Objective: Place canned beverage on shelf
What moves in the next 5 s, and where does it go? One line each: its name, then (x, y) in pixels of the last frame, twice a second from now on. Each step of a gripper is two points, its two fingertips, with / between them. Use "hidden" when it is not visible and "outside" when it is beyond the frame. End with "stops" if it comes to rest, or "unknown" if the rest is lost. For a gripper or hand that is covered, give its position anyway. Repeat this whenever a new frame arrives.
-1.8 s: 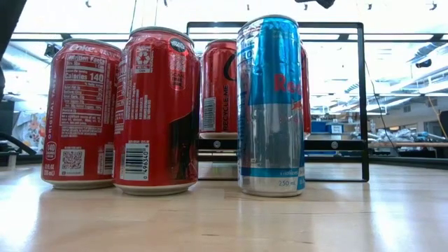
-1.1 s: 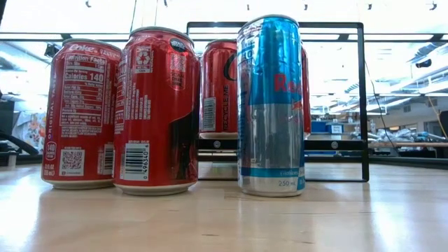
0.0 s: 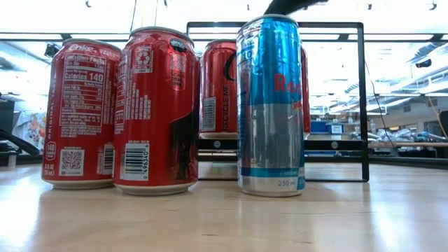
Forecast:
blue and silver Red Bull can: (271, 106) (271, 106) (271, 106) (270, 106) (270, 106) (267, 109) (265, 110) (274, 86) (288, 45) (302, 4) (272, 1)
robot's right gripper: outside/(266, 25) outside outside outside/(363, 44) outside/(301, 61) (257, 39)/(293, 72) (242, 50)/(282, 80) (230, 71)/(267, 96) (249, 52)/(275, 80) outside outside

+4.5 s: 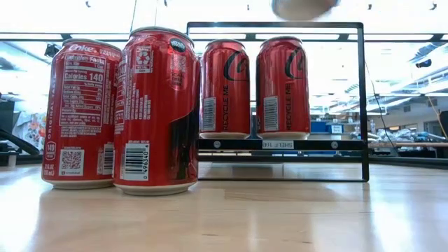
blue and silver Red Bull can: (302, 4) (272, 1) (271, 19) (273, 43) hidden hidden hidden hidden hidden hidden hidden
robot's left gripper: outside outside outside outside outside outside outside outside outside outside (276, 20)/outside
robot's right gripper: outside outside outside/(258, 16) (268, 29)/(266, 43) (273, 70)/(270, 83) (272, 89)/(269, 100) (268, 94)/(266, 104) (269, 94)/(267, 106) (277, 71)/(275, 86) (290, 44)/(289, 63) (304, 15)/(304, 35)

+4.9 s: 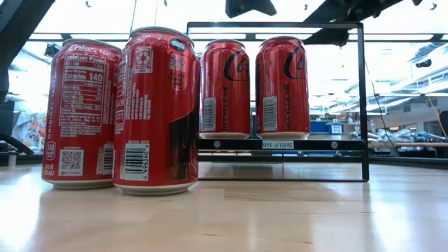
red Coke Zero can: (283, 88) (283, 88) (283, 88) (286, 88) (294, 89) (304, 90) (315, 92) stops
robot's left gripper: (273, 12)/outside (282, 43)/(289, 22) (283, 57)/(288, 44) (289, 60)/(293, 49) (291, 61)/(298, 54) (292, 61)/(298, 53) (284, 27)/(293, 10) (276, 35)/(288, 24) (280, 48)/(291, 43) (279, 52)/(291, 49) (279, 52)/(291, 49)
robot's right gripper: (302, 25)/(303, 43) outside/(310, 21) outside/(315, 11) outside/(315, 6) outside/(316, 6) outside/(316, 7) outside/(330, 24) (354, 10)/(340, 44) (353, 33)/(344, 62) (346, 62)/(340, 86) (337, 63)/(332, 88)

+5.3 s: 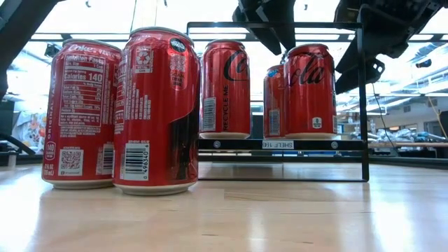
red Coke Zero can: (309, 92) (302, 92) (296, 91) (304, 89) (304, 89) (304, 89) (304, 89) (304, 89) (304, 89) (305, 89) (309, 89)
robot's left gripper: (279, 53)/(291, 50) (279, 51)/(291, 47) (272, 56)/(280, 55) (277, 52)/(287, 47) (279, 47)/(290, 24) (281, 27)/outside outside (255, 1)/outside (267, 24)/outside (278, 46)/(296, 21) (280, 54)/(299, 31)
robot's right gripper: (334, 73)/(330, 95) (321, 81)/(325, 96) (327, 55)/(322, 84) (317, 75)/(320, 93) (341, 61)/(337, 88) outside/(330, 39) outside/(349, 26) outside/(359, 21) (328, 20)/(345, 62) (321, 24)/(336, 67) (337, 51)/(348, 88)

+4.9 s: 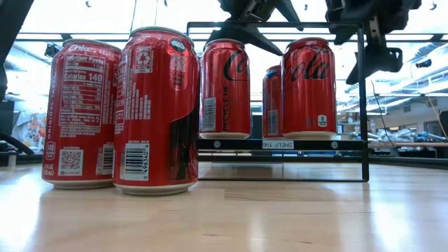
red Coke Zero can: (309, 89) (308, 89) (307, 89) (305, 90) (304, 91) (304, 92) (297, 94) (295, 94) (295, 94) (304, 91) (307, 90)
robot's left gripper: (280, 54)/(299, 31) (280, 54)/(298, 31) (273, 57)/(291, 34) (279, 53)/(297, 29) (274, 54)/(292, 30) (275, 62)/(293, 41) (281, 48)/(298, 21) (272, 50)/(286, 31) (269, 69)/(285, 53) (281, 51)/(298, 28) (272, 60)/(288, 40)
robot's right gripper: (334, 47)/(347, 85) (330, 70)/(341, 100) (340, 73)/(347, 103) (326, 75)/(335, 102) (340, 70)/(344, 101) (324, 62)/(331, 95) (330, 78)/(339, 104) (332, 64)/(337, 93) (328, 66)/(333, 93) (323, 74)/(326, 97) (336, 64)/(336, 94)

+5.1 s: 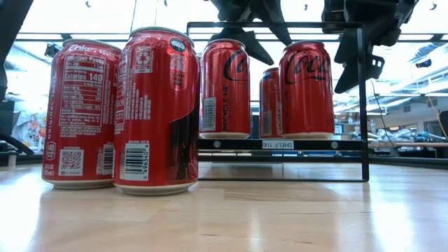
robot's left gripper: (272, 63)/(288, 45) (273, 62)/(289, 43) (261, 64)/(276, 46) (267, 64)/(284, 47) (274, 63)/(292, 44) (280, 62)/(299, 41) (278, 61)/(296, 38) (272, 66)/(289, 45) (272, 48)/(288, 28) (220, 6)/outside outside
robot's right gripper: (334, 64)/(335, 93) (317, 70)/(322, 93) (329, 64)/(329, 92) (327, 58)/(326, 90) (337, 68)/(335, 96) (327, 81)/(327, 104) (318, 85)/(321, 105) (323, 79)/(323, 102) (329, 71)/(329, 95) (331, 40)/(331, 69) (329, 40)/(330, 68)

